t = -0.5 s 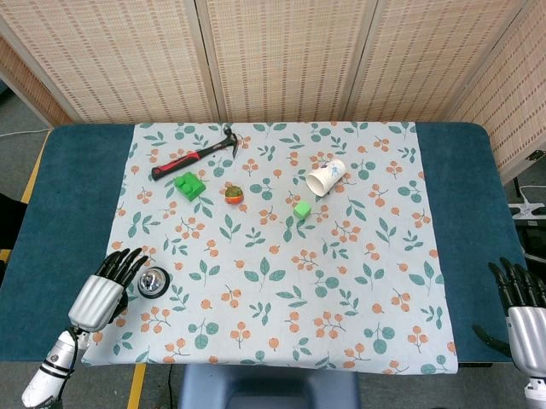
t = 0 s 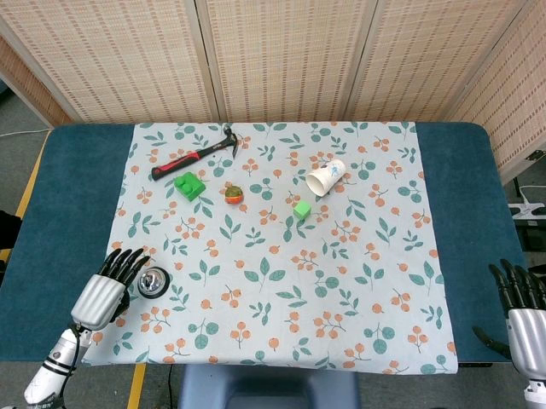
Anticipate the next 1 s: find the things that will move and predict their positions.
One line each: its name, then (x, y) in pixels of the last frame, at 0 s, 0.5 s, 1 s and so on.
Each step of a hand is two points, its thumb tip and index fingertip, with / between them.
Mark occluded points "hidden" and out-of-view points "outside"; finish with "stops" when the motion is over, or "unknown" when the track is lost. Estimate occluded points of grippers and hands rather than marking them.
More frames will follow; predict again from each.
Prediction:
left hand: (126, 291)/(149, 257) (140, 288)/(160, 254) (146, 296)/(162, 263)

